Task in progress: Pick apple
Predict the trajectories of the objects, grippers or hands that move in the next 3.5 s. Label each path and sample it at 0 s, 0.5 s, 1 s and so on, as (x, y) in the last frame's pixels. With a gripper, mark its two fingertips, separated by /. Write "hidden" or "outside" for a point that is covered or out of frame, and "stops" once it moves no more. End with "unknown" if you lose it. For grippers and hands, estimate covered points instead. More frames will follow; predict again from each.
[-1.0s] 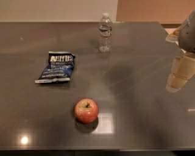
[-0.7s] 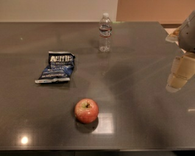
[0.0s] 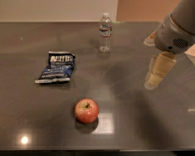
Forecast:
red apple: (87, 111) (87, 111) (87, 111) (87, 111) (87, 111) (86, 111) (86, 109) (88, 103)
robot gripper: (145, 43)/(149, 87) (129, 50)/(133, 96) (115, 59)/(122, 110) (102, 73)/(113, 124) (93, 81)/(105, 132) (86, 89)/(97, 132) (83, 99)/(89, 123) (85, 92)/(91, 115)

